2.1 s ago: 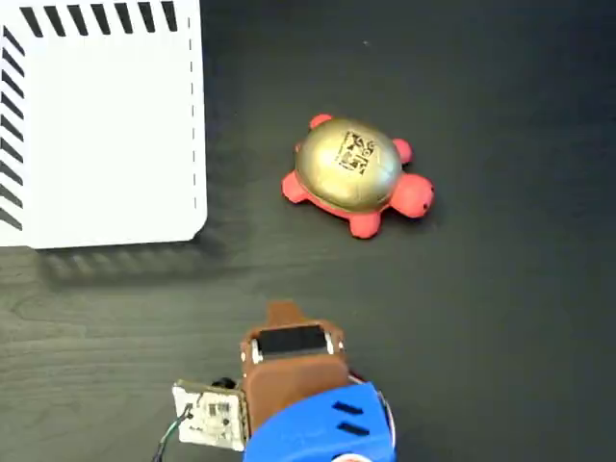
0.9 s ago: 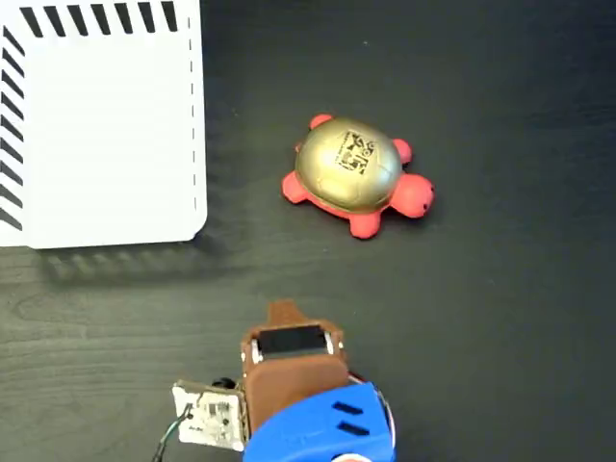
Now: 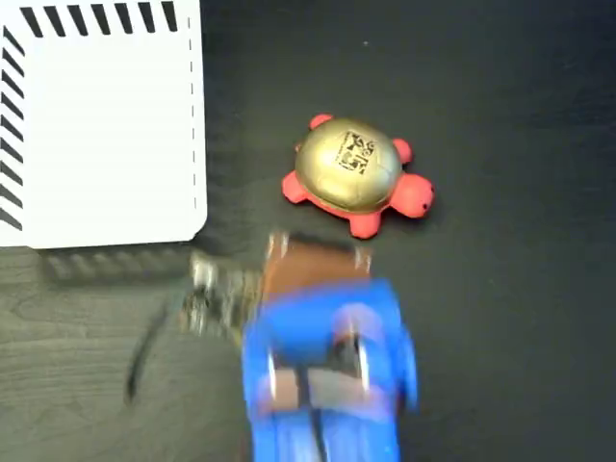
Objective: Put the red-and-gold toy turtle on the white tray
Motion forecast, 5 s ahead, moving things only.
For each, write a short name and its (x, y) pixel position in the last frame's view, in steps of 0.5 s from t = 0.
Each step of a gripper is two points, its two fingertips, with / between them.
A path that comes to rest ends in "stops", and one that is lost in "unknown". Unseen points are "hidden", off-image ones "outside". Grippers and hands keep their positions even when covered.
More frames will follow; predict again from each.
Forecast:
red-and-gold toy turtle: (355, 175) (355, 175) (355, 175) (355, 175) (355, 175) (355, 175) (355, 175) (354, 180) (356, 173) (324, 142) (141, 108)
brown robot gripper: (314, 265)/(313, 276) (327, 185)/(325, 205) (346, 145)/(343, 191) (359, 136)/(352, 214) (356, 128)/(349, 220) (352, 121)/(346, 221) (348, 123)/(343, 221) (350, 131)/(346, 214) (355, 124)/(351, 197) (319, 94)/(319, 170) (116, 65)/(141, 141)

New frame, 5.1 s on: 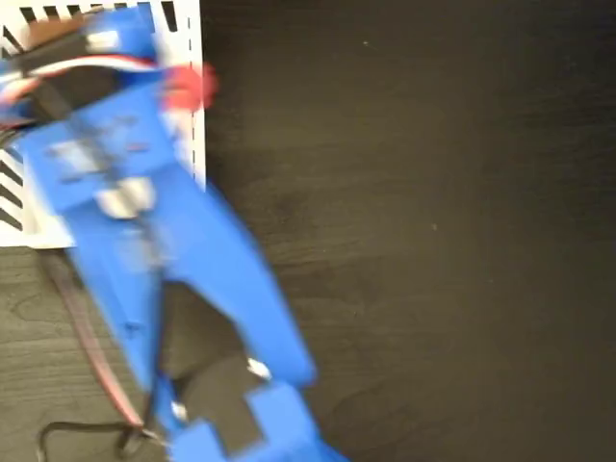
red-and-gold toy turtle: (116, 104) (87, 132) (90, 108) (96, 112) (96, 123) (105, 136) stops
brown robot gripper: (90, 62)/(117, 138) (61, 91)/(95, 162) (66, 68)/(99, 141) (72, 68)/(109, 151) (69, 71)/(115, 172) (67, 73)/(119, 180) (94, 49)/(140, 159) (212, 20)/(238, 109) (285, 107)/(291, 143) (298, 240)/(300, 252) (294, 292)/(296, 302)

